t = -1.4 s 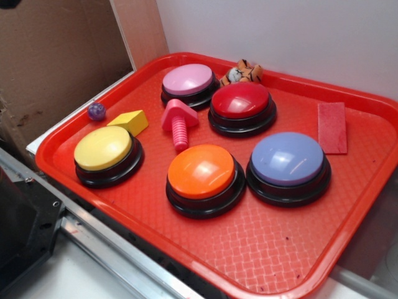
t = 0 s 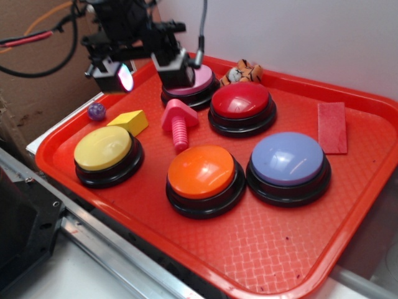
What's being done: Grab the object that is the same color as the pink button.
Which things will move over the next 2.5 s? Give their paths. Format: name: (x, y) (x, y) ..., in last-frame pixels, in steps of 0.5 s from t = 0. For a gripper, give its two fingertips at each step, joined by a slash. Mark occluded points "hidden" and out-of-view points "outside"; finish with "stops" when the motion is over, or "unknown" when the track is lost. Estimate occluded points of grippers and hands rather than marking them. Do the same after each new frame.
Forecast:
pink toy screw: (180, 122) (180, 122) (180, 122) (176, 122) (168, 97) (154, 36)
robot's right gripper: (129, 88)/(177, 82) (157, 112)/(202, 111) (165, 130)/(208, 131) (173, 136)/(196, 137) (165, 123)/(188, 124) (157, 58)/(183, 56)

